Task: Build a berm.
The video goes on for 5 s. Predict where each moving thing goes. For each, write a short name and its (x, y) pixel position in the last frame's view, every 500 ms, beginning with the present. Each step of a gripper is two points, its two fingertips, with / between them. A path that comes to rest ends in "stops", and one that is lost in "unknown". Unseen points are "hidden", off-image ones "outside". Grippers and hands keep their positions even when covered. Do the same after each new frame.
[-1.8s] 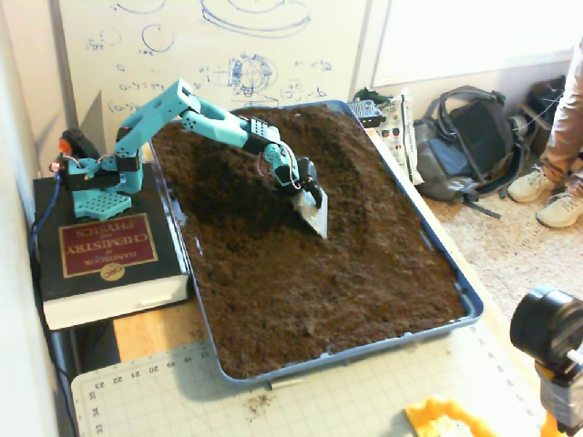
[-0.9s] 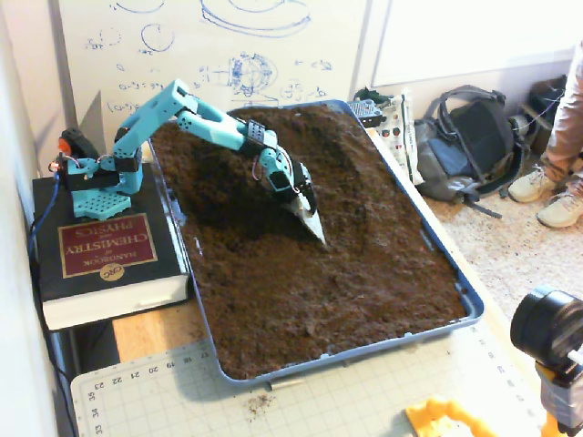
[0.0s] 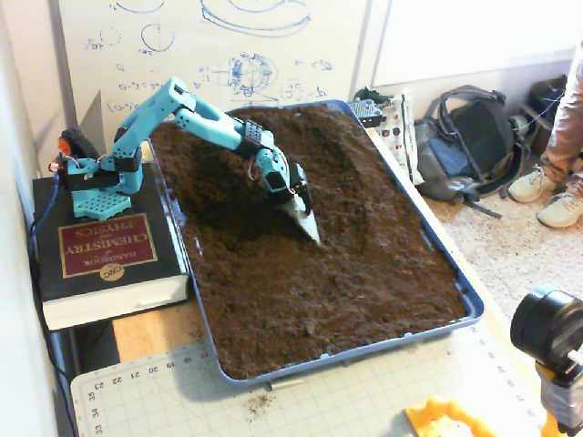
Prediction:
metal scoop blade: (302, 216) (280, 215) (310, 194) (236, 148) (195, 185) (209, 197) (219, 182) (230, 168) (230, 155) (207, 146) (195, 150)
robot gripper: (297, 209)/(308, 214) (277, 210)/(288, 215) (303, 186)/(313, 189) (233, 139)/(244, 137) (193, 177)/(203, 177) (210, 189)/(221, 186) (219, 175)/(230, 172) (228, 161)/(239, 158) (228, 148)/(238, 145) (205, 139)/(216, 136) (194, 142)/(206, 139)

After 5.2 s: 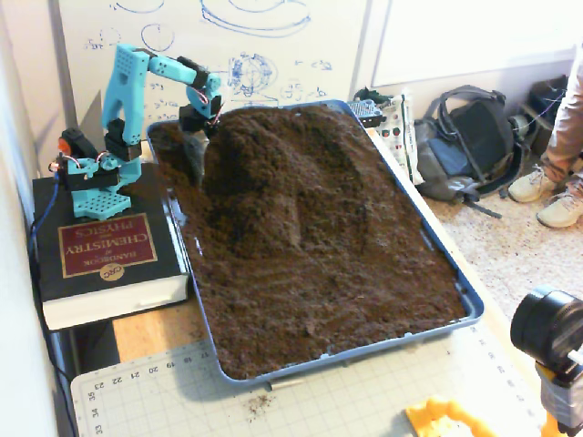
metal scoop blade: (195, 155) (202, 151) (213, 141) (232, 108) (223, 109) (195, 168) (203, 200) (213, 214) (222, 222) (233, 222) (244, 215)
robot gripper: (194, 146)/(206, 143) (202, 143)/(213, 140) (212, 134)/(224, 131) (230, 105)/(241, 104) (220, 104)/(232, 105) (194, 160)/(205, 156) (201, 191)/(214, 186) (211, 204)/(224, 198) (221, 213)/(234, 206) (232, 213)/(246, 206) (242, 205)/(256, 198)

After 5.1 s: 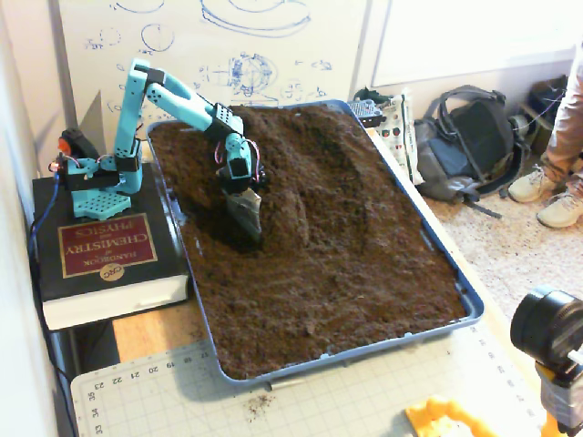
metal scoop blade: (246, 213) (256, 205) (265, 195) (281, 176) (317, 152) (341, 158) (329, 190) (309, 190) (293, 186) (315, 156) (317, 154)
robot gripper: (244, 203)/(258, 197) (253, 195)/(266, 189) (263, 188)/(275, 182) (279, 169)/(290, 166) (313, 146)/(323, 143) (333, 153)/(344, 151) (322, 185)/(332, 185) (304, 185)/(315, 186) (291, 180)/(302, 182) (309, 149)/(320, 151) (311, 147)/(322, 148)

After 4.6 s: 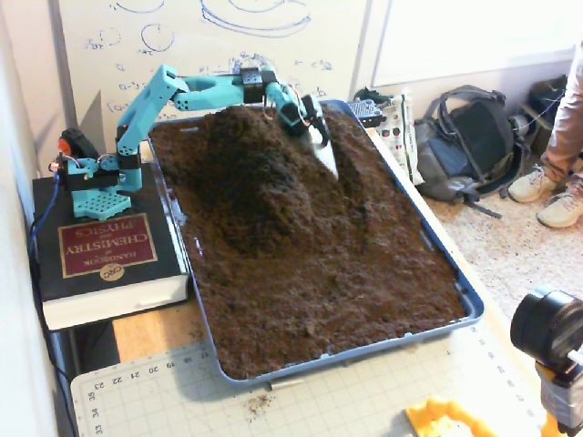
metal scoop blade: (322, 149) (316, 155) (311, 161) (296, 161) (287, 158) (292, 147) (315, 152) (331, 186) (331, 206) (319, 210) (307, 203)
robot gripper: (314, 142)/(325, 144) (310, 148)/(321, 149) (306, 154)/(317, 155) (292, 156)/(303, 157) (284, 154)/(295, 155) (288, 141)/(298, 141) (308, 144)/(320, 144) (324, 179)/(337, 180) (325, 199)/(338, 202) (314, 204)/(326, 206) (303, 197)/(315, 200)

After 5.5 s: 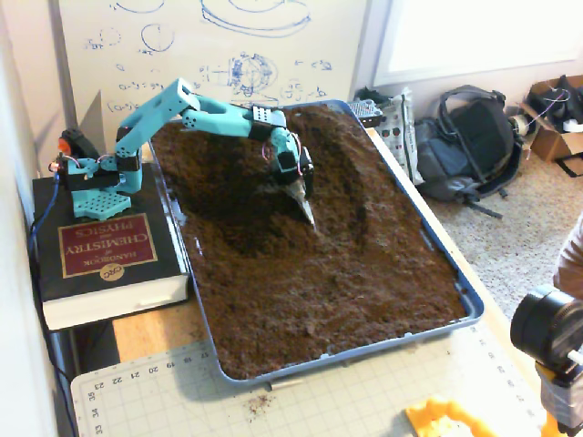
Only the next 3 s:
metal scoop blade: (300, 198) (291, 159) (237, 135) (207, 156) (183, 174) stops
robot gripper: (297, 191)/(309, 193) (288, 154)/(300, 156) (230, 128)/(242, 128) (200, 150)/(211, 149) (177, 167)/(187, 165) stops

